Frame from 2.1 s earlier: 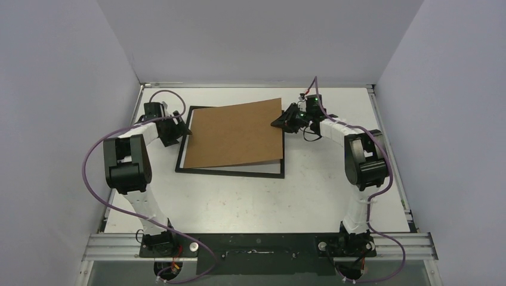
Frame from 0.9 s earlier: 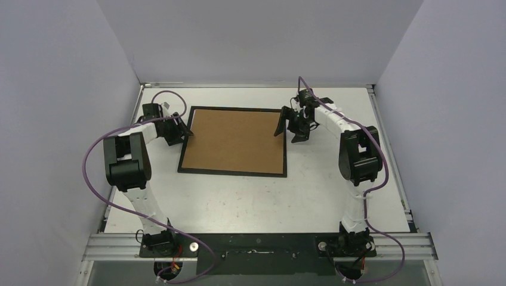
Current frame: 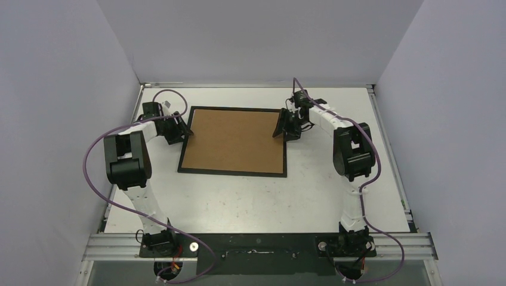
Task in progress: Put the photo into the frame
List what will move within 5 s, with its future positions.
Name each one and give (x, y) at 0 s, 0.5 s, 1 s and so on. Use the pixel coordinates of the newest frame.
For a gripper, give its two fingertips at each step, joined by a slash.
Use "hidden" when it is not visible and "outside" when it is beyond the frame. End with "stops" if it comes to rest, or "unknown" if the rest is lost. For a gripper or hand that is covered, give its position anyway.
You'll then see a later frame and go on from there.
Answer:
black picture frame: (235, 141) (235, 140) (235, 138) (235, 139) (248, 148) (262, 158) (262, 158) (262, 158) (278, 163) (285, 164) (285, 164)
brown backing board: (235, 141) (235, 140) (235, 138) (235, 139) (248, 148) (262, 158) (262, 158) (262, 158) (278, 163) (285, 164) (285, 164)
robot's left gripper: (184, 139)/(193, 133) (183, 138)/(192, 132) (184, 138)/(192, 132) (184, 138)/(193, 132) (193, 149)/(201, 144) (207, 163)/(217, 158) (203, 143)/(212, 138) (208, 140)/(211, 138) (224, 159)/(226, 158) stops
robot's right gripper: (273, 136)/(283, 140) (271, 131)/(279, 135) (275, 135)/(290, 137) (277, 145)/(292, 144) (288, 153)/(300, 153) (297, 143)/(317, 145) (273, 130)/(288, 131) (251, 150)/(261, 150) (248, 158)/(261, 156) (253, 187)/(268, 179) (249, 192)/(261, 184)

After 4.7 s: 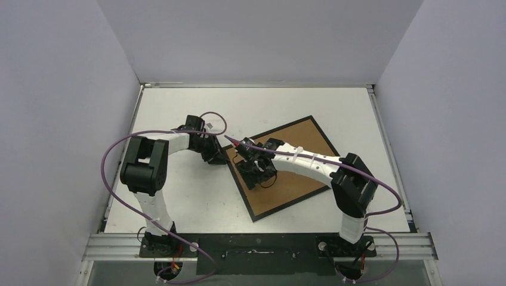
robot's right gripper: (251, 188)/(264, 179) (247, 193)/(259, 186) (248, 195)/(260, 188) (249, 196)/(259, 189) (249, 195)/(260, 187) (242, 162)/(255, 157) (235, 167)/(248, 161) stops

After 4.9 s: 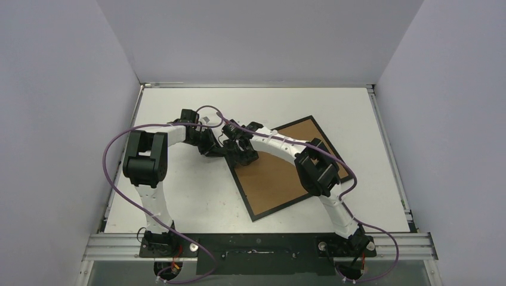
black picture frame: (285, 164) (285, 164) (285, 164) (285, 164) (285, 164) (281, 163) (275, 162) stops
brown backing board: (285, 164) (285, 164) (285, 164) (285, 164) (285, 164) (281, 163) (275, 162) stops
robot's left gripper: (223, 155)/(225, 153) (223, 155)/(225, 154) (218, 153)/(221, 150) (217, 123)/(225, 120) (227, 136)/(235, 133) (231, 145)/(234, 144) (235, 183)/(238, 181) (228, 170)/(238, 167) (231, 165)/(234, 164) stops
robot's right gripper: (235, 166)/(249, 162) (235, 167)/(248, 162) (242, 160)/(257, 157) (312, 154)/(332, 166) (319, 174)/(336, 190) (314, 165)/(332, 180) (299, 128)/(316, 136) (295, 133)/(315, 139) (253, 171)/(275, 167) (239, 192)/(258, 184) (236, 186)/(253, 180)

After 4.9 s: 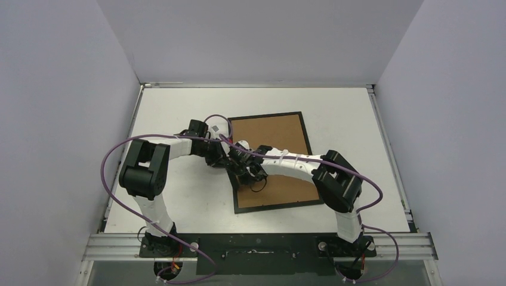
robot's right gripper: (236, 187)/(253, 180) (236, 187)/(253, 180) (237, 188)/(252, 181) (237, 188)/(248, 182) (238, 187)/(245, 183) (237, 188)/(245, 183) (241, 184)/(242, 184) (232, 181)/(234, 181) (232, 187)/(233, 187) (235, 188)/(237, 188) (236, 188)/(237, 188)

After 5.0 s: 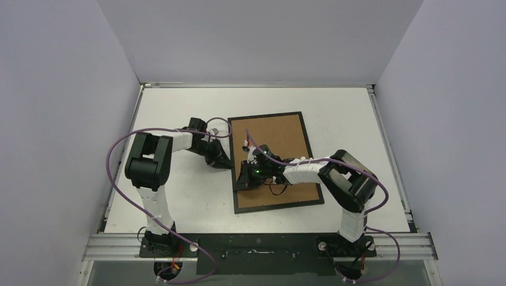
robot's left gripper: (231, 168)/(233, 166) (231, 168)/(233, 166) (231, 167)/(233, 166) (225, 144)/(229, 140) (228, 150)/(231, 147) (229, 150)/(230, 149) (228, 150)/(230, 149) (228, 150)/(230, 149) (228, 150)/(230, 149) (222, 138)/(225, 135) (226, 133)/(228, 130)
robot's right gripper: (236, 188)/(237, 188) (239, 188)/(240, 188) (246, 183)/(248, 183) (247, 152)/(249, 153) (233, 156)/(235, 156) (231, 161)/(233, 161) (232, 161)/(234, 162) (236, 161)/(237, 161) (239, 162)/(240, 162) (233, 132)/(234, 132) (230, 138)/(231, 139)

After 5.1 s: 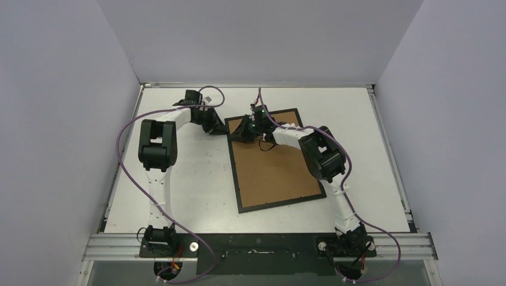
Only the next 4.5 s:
robot's left gripper: (226, 133)/(228, 131) (226, 133)/(227, 131) (226, 133)/(227, 132) (226, 133)/(227, 131) (225, 133)/(227, 131) (225, 132)/(227, 131) (220, 122)/(228, 118) (218, 108)/(231, 108) (228, 111)/(238, 111) (230, 114)/(238, 114)
robot's right gripper: (229, 138)/(230, 138) (227, 134)/(228, 135) (229, 137)/(230, 137) (230, 136)/(231, 137) (233, 139)/(234, 139) (243, 135)/(244, 136) (231, 135)/(232, 135) (270, 141)/(283, 147) (311, 176)/(330, 194) (300, 182)/(314, 202)

